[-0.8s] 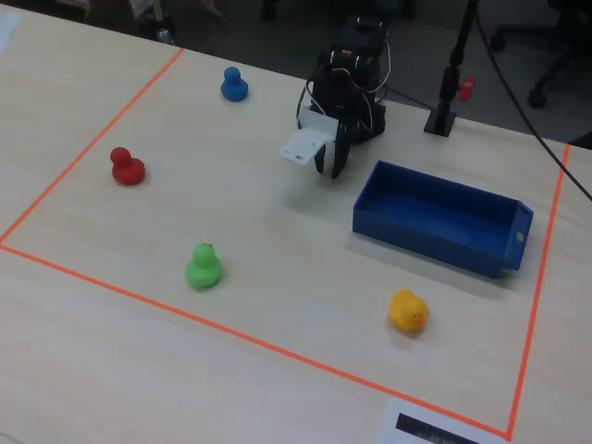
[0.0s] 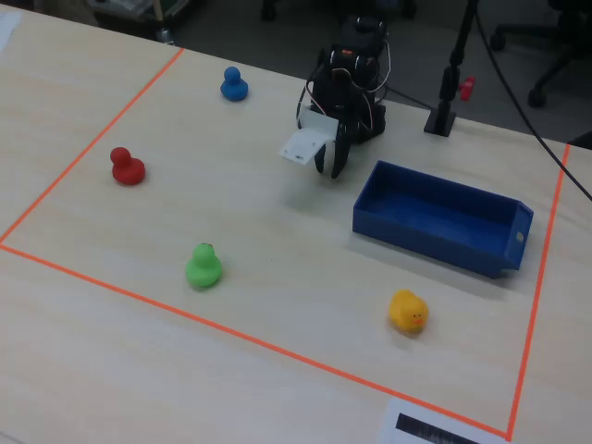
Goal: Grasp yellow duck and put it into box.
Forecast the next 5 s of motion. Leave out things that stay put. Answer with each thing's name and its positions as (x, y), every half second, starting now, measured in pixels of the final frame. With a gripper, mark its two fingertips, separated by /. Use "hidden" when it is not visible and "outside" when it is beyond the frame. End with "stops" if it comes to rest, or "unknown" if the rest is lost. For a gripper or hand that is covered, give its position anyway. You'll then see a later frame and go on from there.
gripper: (322, 176)/(329, 179) (322, 176)/(329, 179) (322, 176)/(329, 179) (322, 176)/(329, 179) (322, 175)/(323, 175) (317, 156)/(328, 159) (371, 202)/(417, 212) (400, 270)/(449, 282) (402, 285)/(452, 291) (393, 308)/(444, 310) (386, 316)/(436, 320)

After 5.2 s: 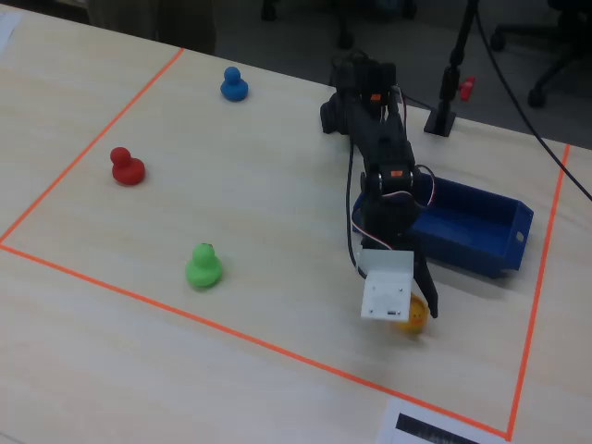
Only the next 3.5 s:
yellow rubber duck: (408, 312) (394, 260) (381, 208) (414, 181) (432, 195) (444, 217) stops
gripper: (388, 321)/(431, 324) (390, 321)/(402, 322) (362, 238)/(370, 240) (402, 176)/(408, 179) (434, 198)/(446, 202) (400, 182)/(443, 192) (310, 125)/(310, 125) (318, 174)/(318, 174)

